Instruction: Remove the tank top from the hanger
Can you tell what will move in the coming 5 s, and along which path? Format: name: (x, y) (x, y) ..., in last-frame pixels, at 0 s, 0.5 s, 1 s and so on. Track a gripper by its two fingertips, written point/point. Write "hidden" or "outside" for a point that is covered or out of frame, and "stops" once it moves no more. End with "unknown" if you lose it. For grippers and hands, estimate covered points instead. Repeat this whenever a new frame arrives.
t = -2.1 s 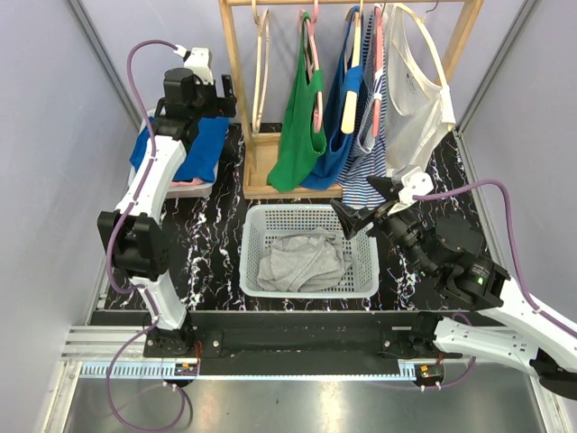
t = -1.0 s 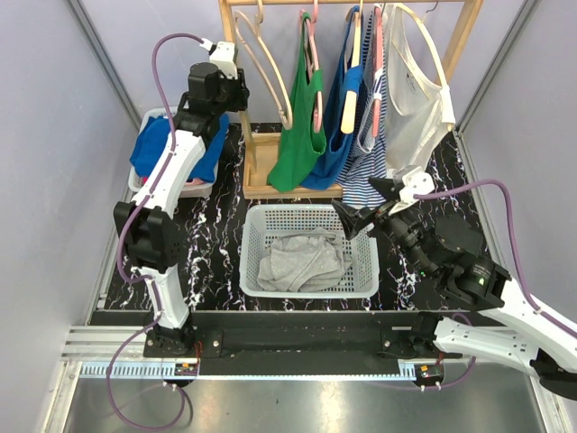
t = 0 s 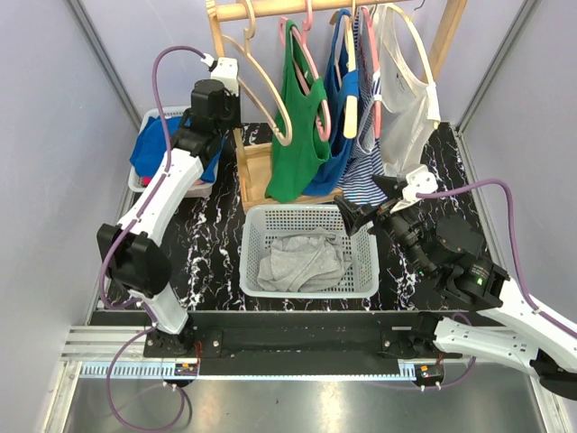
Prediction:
green tank top: (298, 133) (303, 133) (303, 133) (302, 133) (302, 133) (302, 133) (300, 133) (298, 132) (302, 131) (332, 139) (362, 147)
pink plastic hanger: (307, 70) (312, 74) (311, 74) (311, 74) (311, 74) (311, 74) (309, 74) (307, 74) (308, 75) (342, 87) (376, 98)
robot's left gripper: (232, 109)/(238, 110) (236, 114)/(244, 116) (236, 114)/(244, 118) (238, 135)/(263, 149) (213, 127)/(242, 146) (214, 130)/(243, 146) stops
robot's right gripper: (336, 195)/(371, 176) (338, 195)/(373, 175) (330, 195)/(365, 176) (296, 114)/(340, 98) (303, 59)/(341, 49) (296, 79)/(325, 71) (295, 84)/(313, 79) (305, 83)/(308, 82) (313, 79)/(314, 78) (325, 66)/(327, 65) (381, 82)/(383, 81)

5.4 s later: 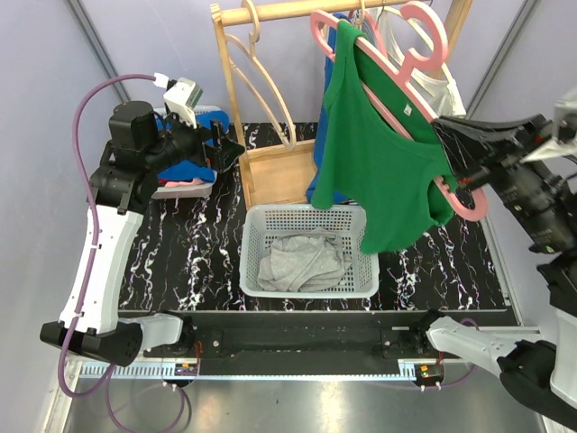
green tank top: (383, 153) (353, 193) (327, 227) (323, 237) (318, 237) (317, 235) (311, 236) (305, 233) (291, 231) stops
pink plastic hanger: (401, 106) (364, 141) (331, 171) (314, 186) (304, 187) (299, 186) (291, 190) (281, 188) (264, 187) stops
robot's left gripper: (214, 135)/(243, 147) (215, 137)/(244, 149) (200, 149)/(224, 194) (247, 149)/(255, 191) (264, 150)/(266, 195) (268, 164)/(268, 201) (269, 183)/(269, 186) (264, 184)/(264, 186) (256, 183)/(256, 185) stops
robot's right gripper: (432, 116)/(434, 114) (401, 124)/(403, 123) (352, 171)/(353, 169) (341, 182)/(341, 181) (331, 185)/(331, 183) (324, 180)/(325, 179) (321, 183)/(321, 182) (329, 172)/(350, 148) (347, 176)/(366, 161) (318, 190)/(332, 182) (315, 188)/(330, 179)

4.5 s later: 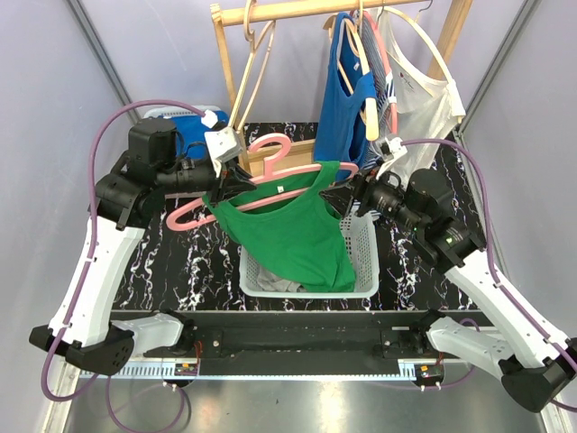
green tank top: (291, 231) (292, 231) (296, 231) (299, 230) (303, 230) (307, 229) (303, 231) (299, 229) (294, 238) (290, 258) (290, 263)
pink plastic hanger: (264, 187) (265, 187) (267, 188) (267, 191) (266, 195) (266, 198) (274, 196) (283, 182) (288, 177) (288, 210) (286, 237)
robot's left gripper: (256, 184)/(257, 185) (257, 185)/(257, 186) (258, 185)/(259, 187) (258, 186)/(259, 187) (254, 194)/(254, 195) (253, 197)/(254, 198) (253, 204)/(253, 206) (261, 172)/(262, 174) (268, 180)/(268, 182) (272, 200)/(272, 202) (272, 229)/(272, 232)
robot's right gripper: (320, 193)/(335, 185) (315, 187)/(329, 179) (319, 191)/(334, 182) (319, 181)/(319, 181) (356, 179)/(356, 179) (380, 180)/(380, 180) (376, 175)/(376, 175) (359, 192)/(378, 188) (367, 197)/(396, 178) (361, 207)/(385, 176) (349, 218)/(358, 185)

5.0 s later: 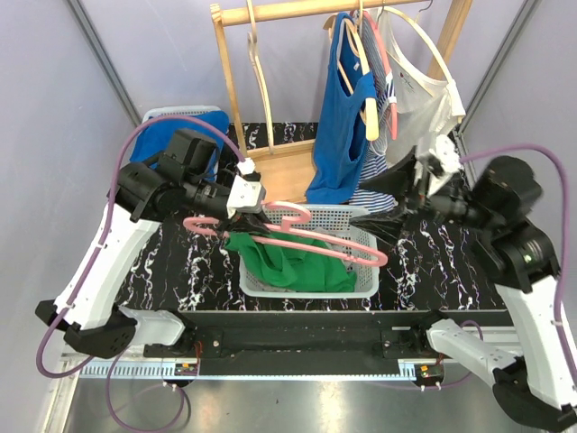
green tank top: (290, 263) (291, 257) (291, 255) (296, 254) (297, 253) (296, 254) (296, 254) (289, 251) (288, 252) (297, 258) (305, 262)
pink plastic hanger: (286, 237) (299, 212) (300, 208) (318, 216) (328, 221) (331, 223) (332, 224) (347, 226) (366, 221) (379, 200) (374, 174)
robot's left gripper: (272, 229)/(272, 232) (286, 207)/(286, 209) (287, 202)/(286, 204) (287, 192)/(281, 224) (284, 190)/(280, 215) (278, 196)/(277, 208) (277, 199)/(277, 202) (263, 190)/(263, 192) (261, 193)/(261, 194) (301, 207)/(300, 211) (294, 190)/(296, 227)
robot's right gripper: (349, 218)/(357, 185) (329, 227)/(334, 200) (327, 219)/(329, 212) (342, 217)/(342, 217) (351, 223)/(351, 223) (352, 224)/(352, 224) (354, 225)/(354, 225) (366, 230)/(366, 230) (386, 227)/(386, 227) (388, 203)/(388, 203) (390, 181)/(390, 181)

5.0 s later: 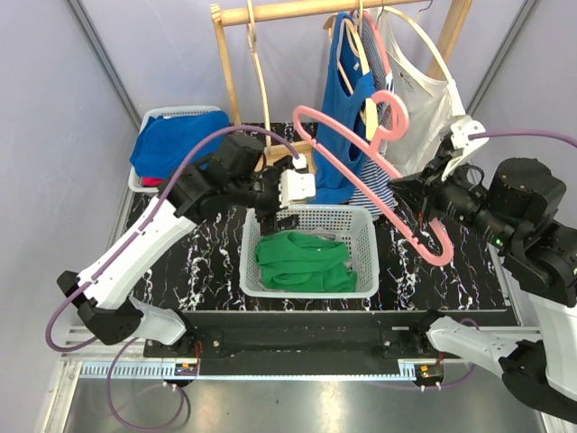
pink plastic hanger: (374, 175) (346, 131) (322, 89) (309, 76) (301, 70) (292, 70) (274, 73) (285, 69) (285, 72) (295, 72) (292, 72)
thin beige hanger: (260, 77) (260, 77) (260, 77) (260, 77) (260, 77) (259, 77) (257, 77) (255, 78) (247, 78) (257, 77) (262, 77)
robot's left gripper: (294, 190)/(296, 227) (232, 138)/(258, 175) (166, 124)/(208, 140) (176, 142)/(214, 155) (177, 146)/(215, 159) (181, 148)/(218, 160) (183, 149)/(220, 161) (186, 150)/(223, 162) stops
robot's right gripper: (390, 180)/(390, 180) (353, 131)/(353, 131) (334, 89)/(334, 89) (315, 72)/(315, 72) (308, 74)/(308, 74) (299, 73)/(299, 73) (283, 79)/(283, 79) (279, 117)/(305, 108) (352, 67)/(386, 60) (341, 82)/(361, 78) (349, 76)/(355, 74)

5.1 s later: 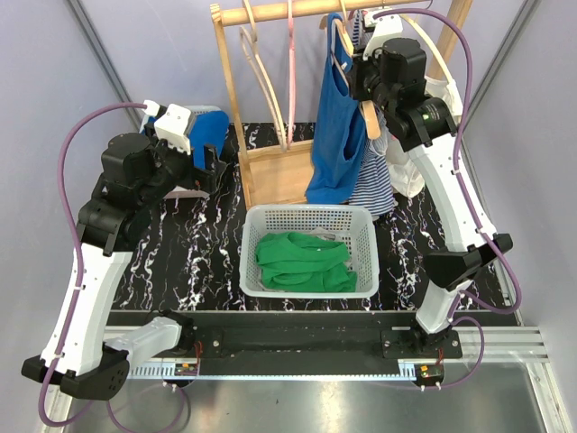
blue tank top: (338, 124) (343, 119) (343, 113) (345, 112) (430, 119) (403, 151) (354, 197) (319, 219) (306, 219) (304, 224) (304, 217)
cream hanger with wide shoulder ends: (352, 68) (360, 66) (359, 58) (361, 57) (485, 78) (438, 100) (368, 147) (321, 164) (303, 164) (290, 162) (284, 154)
thin beige hanger: (262, 77) (251, 78) (260, 76) (261, 76) (257, 78) (263, 76) (266, 74) (264, 76) (263, 75) (260, 77) (258, 76)
robot's left gripper: (189, 150)/(225, 164) (190, 149)/(226, 162) (192, 149)/(227, 163) (191, 149)/(226, 164) (194, 147)/(229, 162) (202, 147)/(235, 164) (208, 143)/(235, 181) (224, 127)/(244, 172) (255, 134)/(265, 177) (276, 151)/(277, 159) (271, 146)/(271, 151)
robot's right gripper: (349, 75)/(356, 74) (359, 63)/(366, 62) (361, 53)/(368, 51) (365, 54)/(372, 52) (521, 92)/(532, 88) (479, 121)/(487, 116) (414, 165)/(419, 157) (359, 166)/(362, 160) (342, 164)/(344, 158) (332, 159)/(333, 154) (329, 146)/(332, 134)

